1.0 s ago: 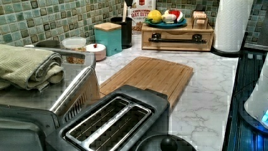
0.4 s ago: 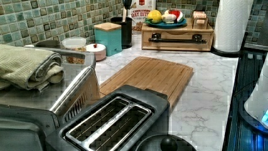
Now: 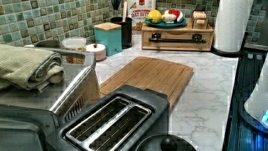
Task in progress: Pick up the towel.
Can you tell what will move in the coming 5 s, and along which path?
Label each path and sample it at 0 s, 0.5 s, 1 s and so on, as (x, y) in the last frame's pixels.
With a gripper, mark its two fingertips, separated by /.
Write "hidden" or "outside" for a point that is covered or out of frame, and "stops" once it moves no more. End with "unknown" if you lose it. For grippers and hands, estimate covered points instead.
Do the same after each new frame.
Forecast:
folded green towel: (29, 68) (29, 68) (29, 68) (29, 68) (29, 68) (29, 68) (27, 69) (21, 73) (16, 77) (19, 69) (34, 37)
black robot gripper: (114, 10)/(117, 10) (101, 14)/(104, 15) (74, 16)/(87, 19) (52, 19)/(74, 25) (37, 24)/(61, 34) (23, 29)/(48, 42) (9, 39)/(35, 51) (0, 55)/(24, 59) (1, 66)/(11, 64) (5, 58)/(15, 57) (25, 25)/(35, 26)

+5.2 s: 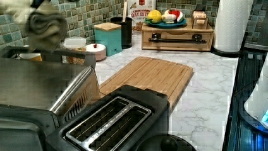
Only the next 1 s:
folded green towel: (39, 24) (88, 11) (120, 19)
black robot gripper: (33, 12)/(43, 13) outside (115, 6)/(122, 6)

